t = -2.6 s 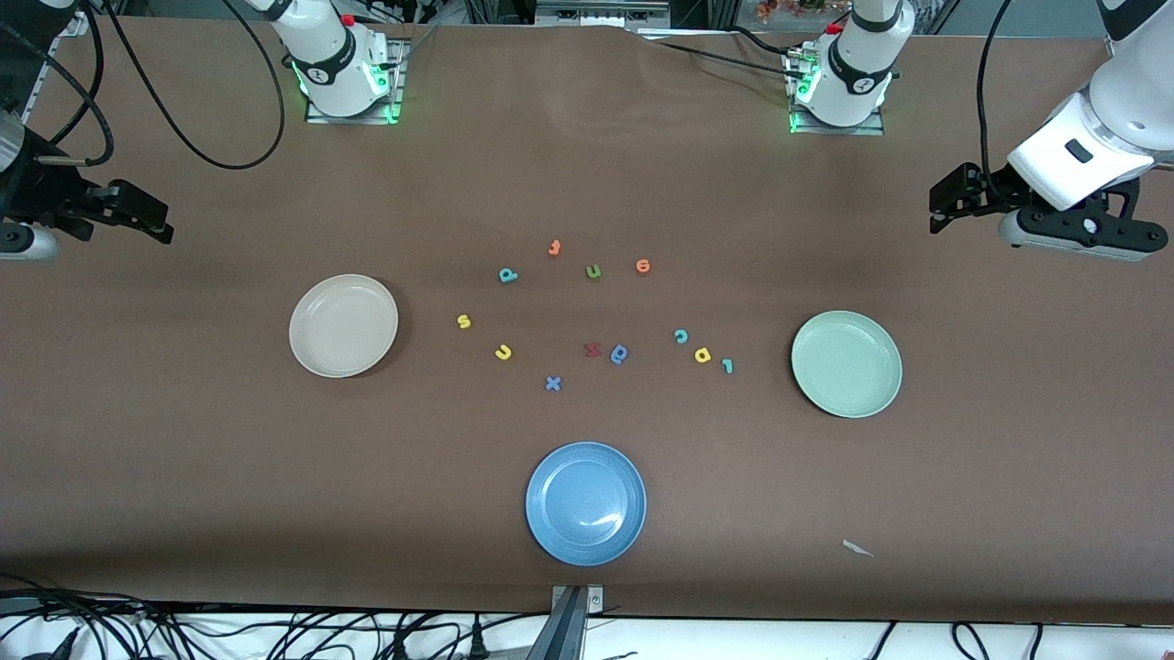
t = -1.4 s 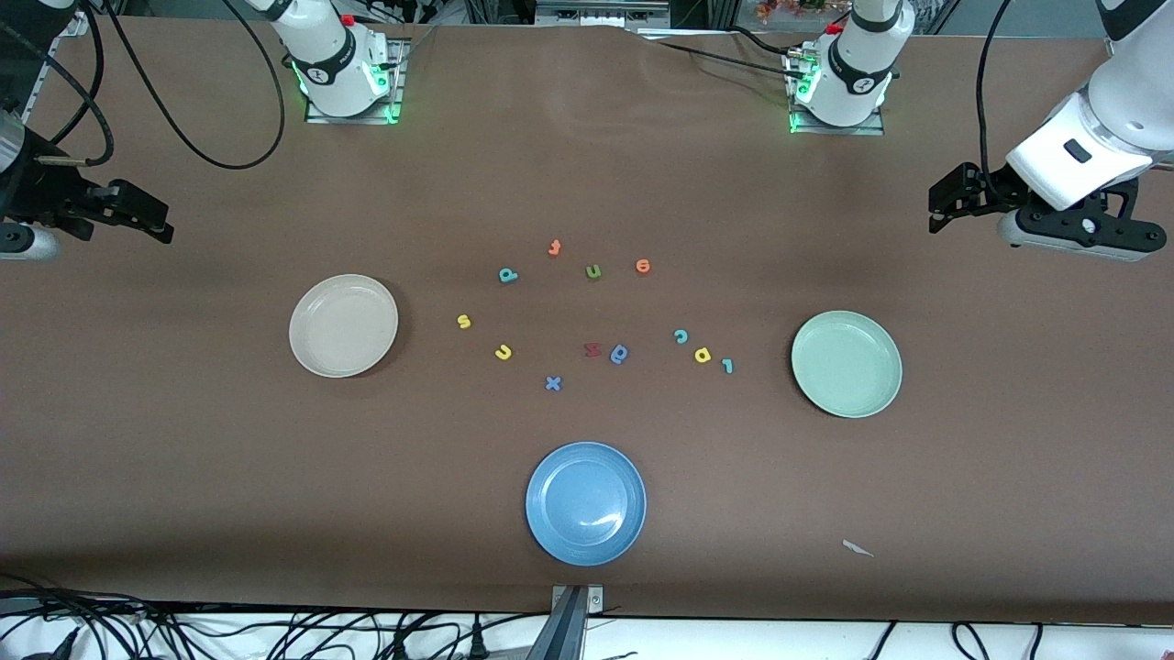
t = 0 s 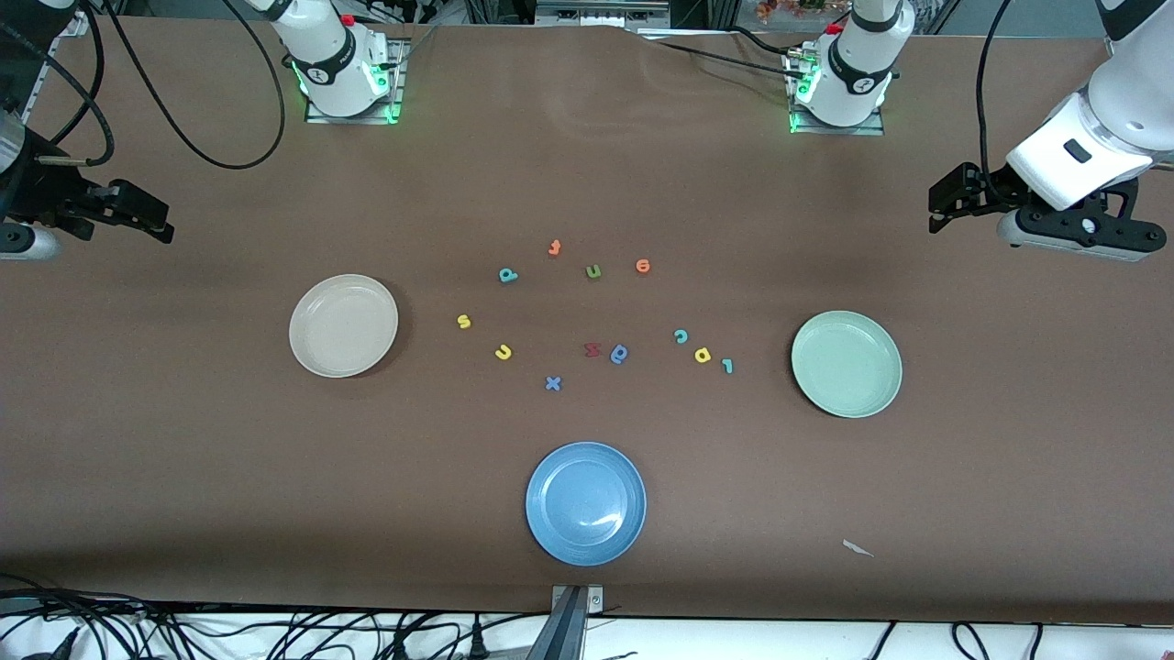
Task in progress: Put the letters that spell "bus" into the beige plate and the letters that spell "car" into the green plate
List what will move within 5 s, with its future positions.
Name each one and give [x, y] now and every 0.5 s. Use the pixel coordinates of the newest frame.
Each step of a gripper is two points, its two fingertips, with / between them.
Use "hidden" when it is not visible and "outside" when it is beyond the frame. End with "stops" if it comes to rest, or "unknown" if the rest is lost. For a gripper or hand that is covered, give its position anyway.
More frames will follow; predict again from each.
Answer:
robot's left gripper: [933, 226]/[1007, 239] [933, 226]/[1007, 239] [932, 226]/[1006, 239] [932, 226]/[1006, 239] [932, 226]/[1006, 239] [932, 226]/[1006, 239] [932, 226]/[1006, 239] [932, 226]/[1006, 239] [932, 226]/[1006, 239] [931, 226]/[1005, 239] [903, 227]/[975, 243]
robot's right gripper: [97, 235]/[169, 238] [97, 235]/[169, 238] [97, 235]/[169, 238] [97, 235]/[169, 238] [97, 235]/[169, 238] [97, 235]/[169, 238] [97, 235]/[169, 238] [103, 234]/[175, 236] [159, 239]/[230, 236] [305, 285]/[366, 277] [407, 306]/[457, 293]

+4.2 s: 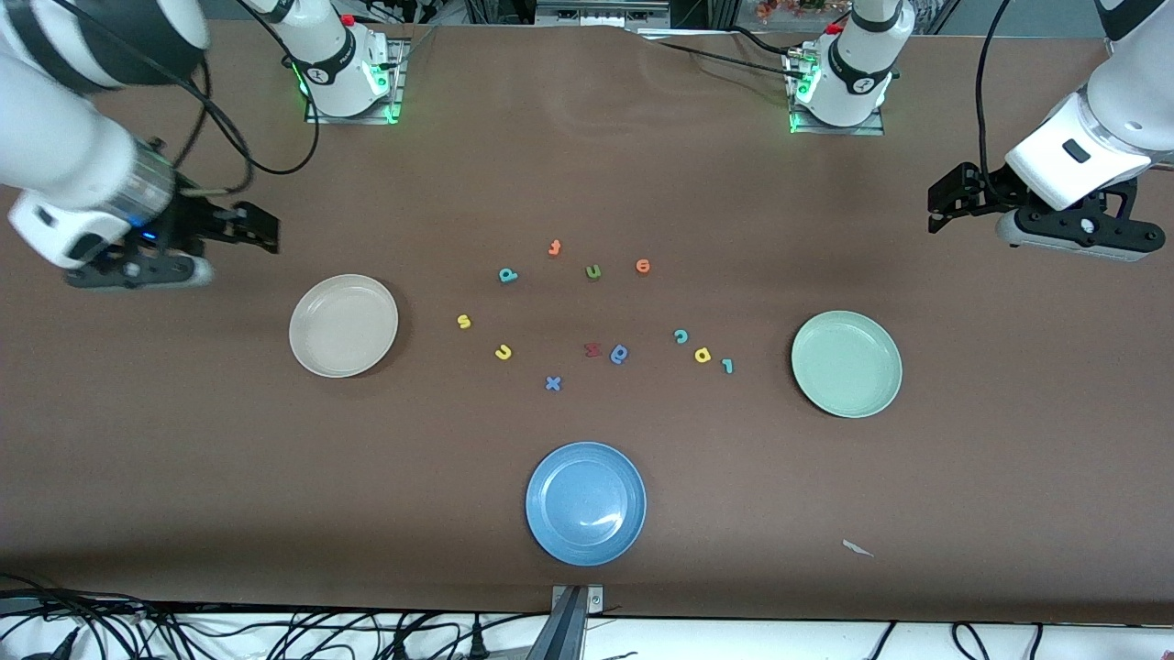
yellow letter s: [464, 321] [464, 321] [464, 321] hidden hidden hidden hidden hidden [372, 340] [350, 341] hidden
robot's left gripper: [932, 226]/[1006, 239] [929, 226]/[1003, 239] [876, 239]/[944, 256] [827, 288]/[886, 305] [753, 353]/[806, 364] [721, 367]/[752, 373] [711, 369]/[739, 373] [713, 366]/[731, 369] [722, 368]/[727, 369] [776, 369]/[782, 370] [829, 371]/[846, 375]
robot's right gripper: [206, 252]/[274, 248] [353, 299]/[409, 290] [433, 320]/[480, 306] [436, 329]/[481, 316] [443, 325]/[476, 315] [451, 324]/[472, 318] [463, 321]/[472, 318] [443, 332]/[453, 329] [353, 340]/[364, 338] [340, 339]/[374, 334] [388, 345]/[436, 352]

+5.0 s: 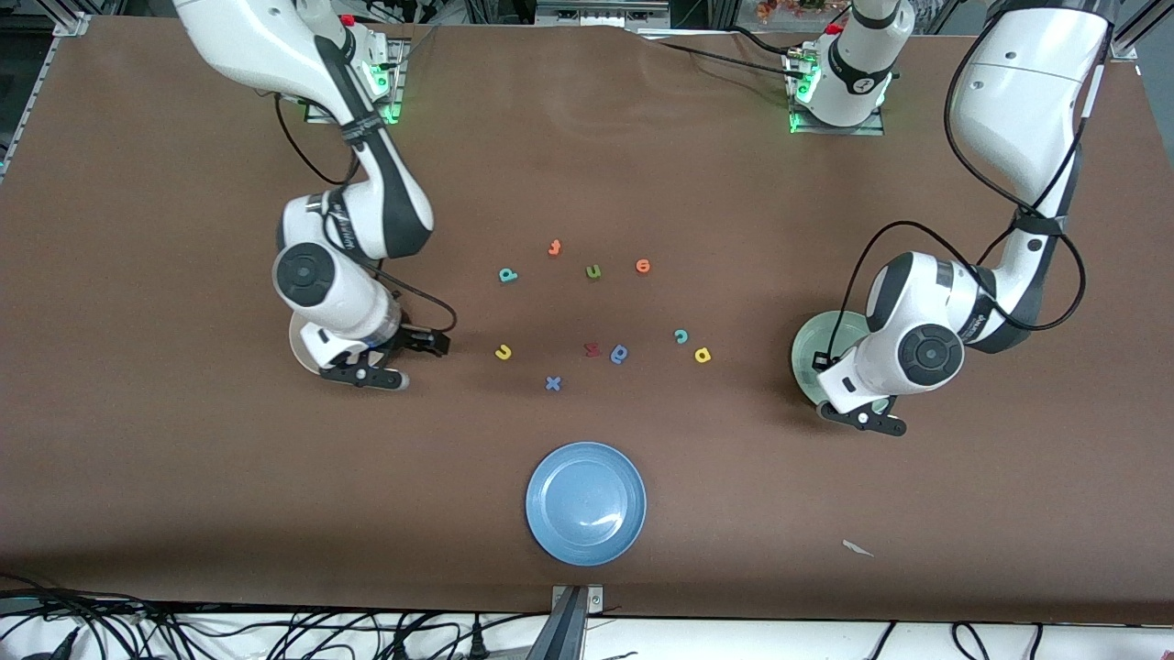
yellow letter u: [503, 352] [503, 352] [503, 352] hidden hidden hidden hidden hidden hidden hidden [358, 321]
yellow letter a: [703, 356] [703, 356] [703, 356] hidden hidden hidden hidden hidden [833, 359] hidden [831, 359]
robot's left gripper: [828, 370]/[846, 375] [779, 362]/[827, 377] [712, 362]/[760, 363] [689, 367]/[722, 362] [684, 363]/[713, 358] [691, 362]/[704, 359] [709, 360]/[722, 357] [788, 364]/[803, 363] [824, 363]/[840, 362] [784, 360]/[831, 358] [697, 346]/[746, 344]
robot's right gripper: [390, 345]/[439, 352] [456, 346]/[499, 366] [473, 350]/[511, 375] [491, 348]/[527, 375] [491, 348]/[525, 373] [491, 348]/[522, 369] [494, 349]/[515, 363] [496, 350]/[509, 359] [473, 346]/[485, 351] [406, 331]/[420, 334] [350, 317]/[364, 318]

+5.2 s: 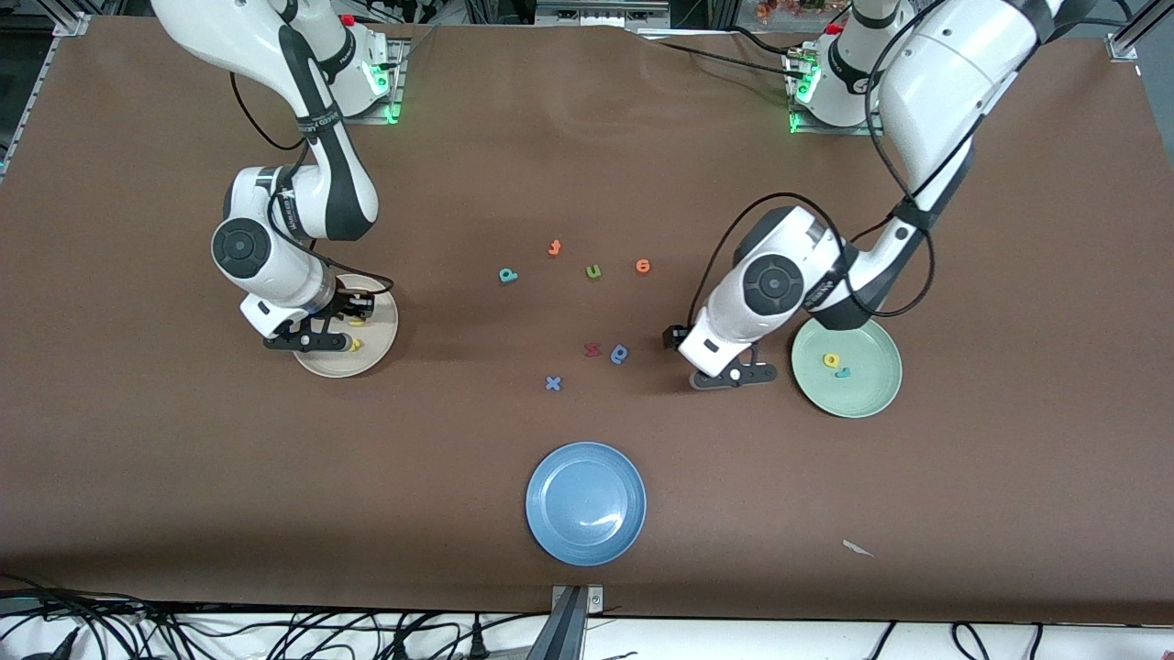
robot's left gripper: [675, 344]/[720, 340] [664, 340]/[694, 337] [665, 338]/[692, 334] [673, 340]/[684, 338] [700, 342]/[712, 340] [785, 347]/[798, 347] [848, 353]/[860, 353] [831, 351]/[864, 353] [823, 329]/[881, 336] [879, 295]/[947, 307] [928, 282]/[999, 296]
robot's right gripper: [343, 316]/[362, 317] [329, 310]/[378, 312] [372, 305]/[413, 331] [438, 301]/[465, 338] [480, 287]/[500, 327] [494, 266]/[514, 304] [491, 251]/[510, 288] [493, 247]/[513, 282] [490, 249]/[511, 284] [493, 255]/[513, 288] [498, 262]/[515, 290]

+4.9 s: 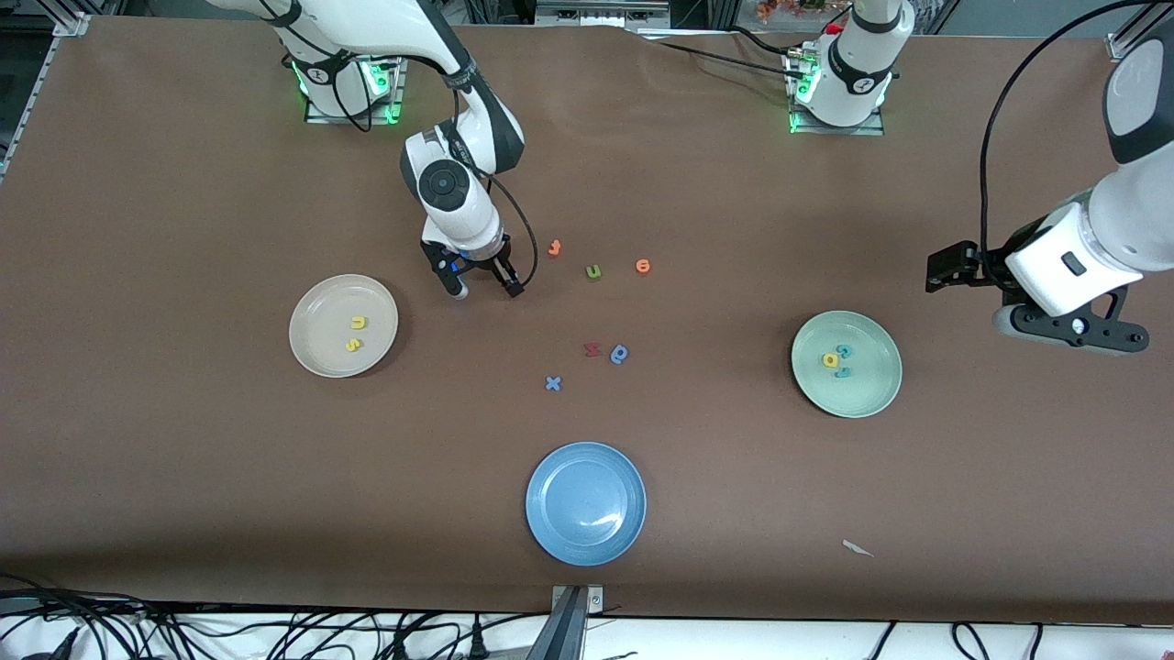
robot's left gripper: [929, 284]/[999, 297] [914, 263]/[986, 275] [930, 219]/[1004, 232] [936, 203]/[1011, 215] [926, 208]/[1000, 217] [908, 205]/[982, 216] [941, 221]/[1014, 227] [944, 221]/[1020, 227] stops
robot's right gripper: [497, 261]/[515, 290] [502, 268]/[515, 288] [506, 273]/[513, 283] [502, 273]/[510, 283] [434, 284]/[445, 292] [331, 301]/[345, 306] [311, 304]/[349, 315] [277, 294]/[328, 308] [190, 262]/[250, 274] [148, 211]/[213, 221] [139, 228]/[205, 238]

